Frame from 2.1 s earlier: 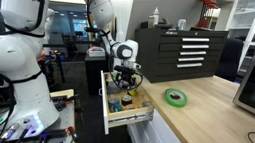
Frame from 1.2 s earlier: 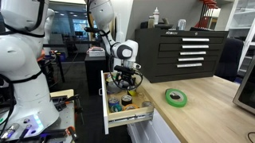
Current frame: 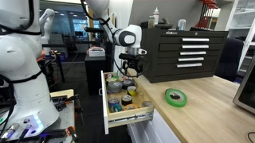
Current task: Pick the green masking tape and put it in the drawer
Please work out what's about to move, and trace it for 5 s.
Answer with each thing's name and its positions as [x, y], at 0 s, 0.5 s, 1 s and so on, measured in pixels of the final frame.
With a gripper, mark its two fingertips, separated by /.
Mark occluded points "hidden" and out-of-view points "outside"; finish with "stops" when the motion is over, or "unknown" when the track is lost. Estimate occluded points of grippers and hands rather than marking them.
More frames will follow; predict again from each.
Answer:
gripper: [137, 77]/[127, 75] [141, 74]/[130, 72] [147, 76]/[135, 74] [154, 79]/[142, 77] [154, 79]/[141, 77] [158, 79]/[145, 77] [167, 79]/[153, 78] [175, 86]/[161, 84] [175, 91]/[161, 88] [174, 95]/[161, 90] [173, 96]/[160, 90]

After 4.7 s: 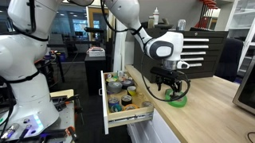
green masking tape roll: [176, 98] [176, 98] [174, 98] [172, 98] [168, 93] [163, 88] [155, 85] [140, 85] [131, 87] [130, 91] [130, 96]
gripper: [174, 96]/[160, 91] [172, 96]/[159, 90] [170, 95]/[160, 90] [167, 94]/[163, 93] [167, 94]/[164, 92] [165, 85]/[162, 84] [149, 82]/[146, 81] [136, 81]/[132, 80] [126, 84]/[123, 83] [125, 88]/[122, 88] [126, 94]/[124, 93]

